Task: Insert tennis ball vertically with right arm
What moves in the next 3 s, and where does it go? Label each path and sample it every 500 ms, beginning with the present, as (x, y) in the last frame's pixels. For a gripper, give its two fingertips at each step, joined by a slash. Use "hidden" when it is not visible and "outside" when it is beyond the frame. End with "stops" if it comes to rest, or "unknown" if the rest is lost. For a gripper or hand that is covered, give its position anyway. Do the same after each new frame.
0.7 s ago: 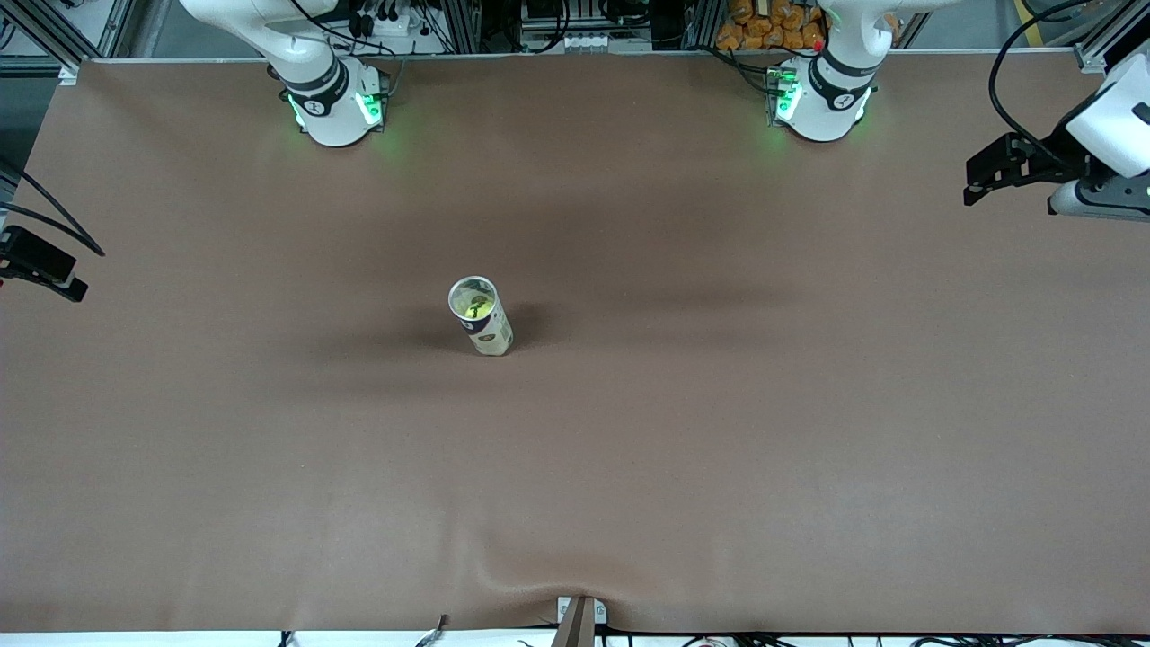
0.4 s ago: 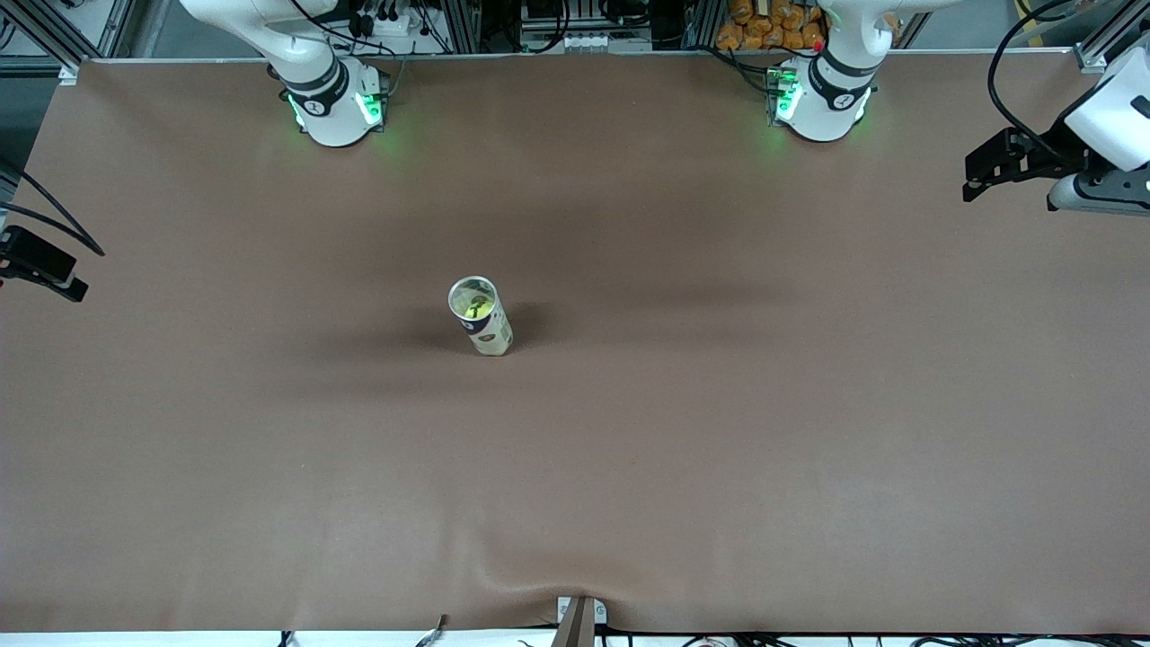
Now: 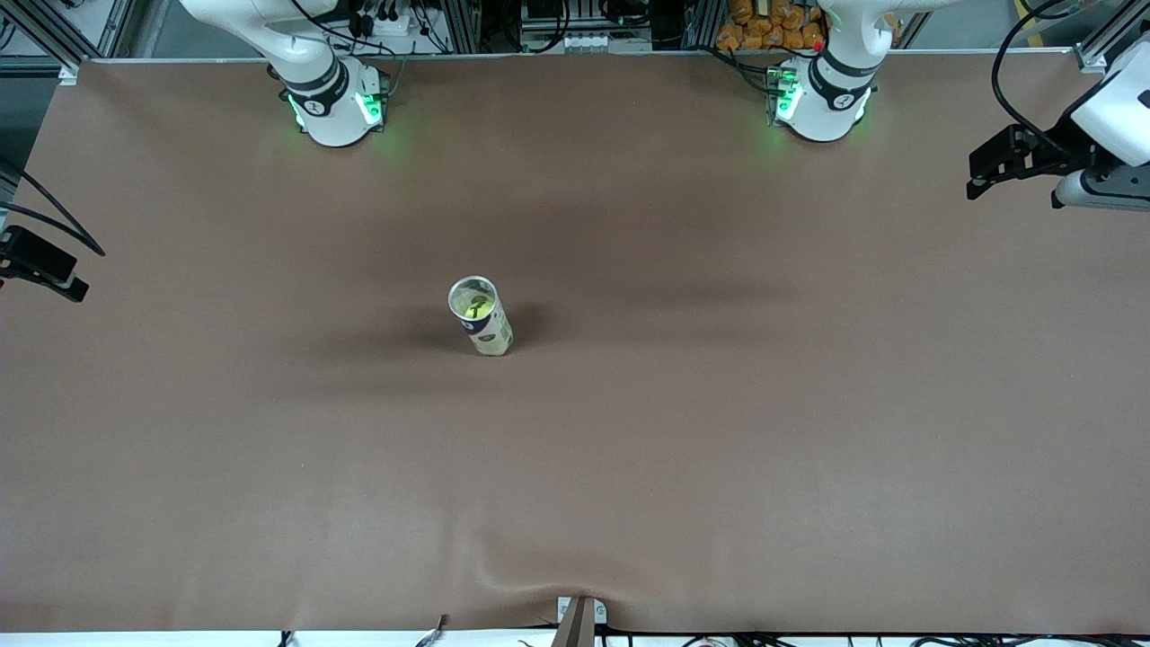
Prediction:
robot's right gripper: (3, 291)/(83, 295) (3, 291)/(83, 295) (4, 291)/(84, 295) (6, 293)/(86, 296) (14, 291)/(92, 294) (23, 276)/(98, 278) (49, 276)/(122, 281)

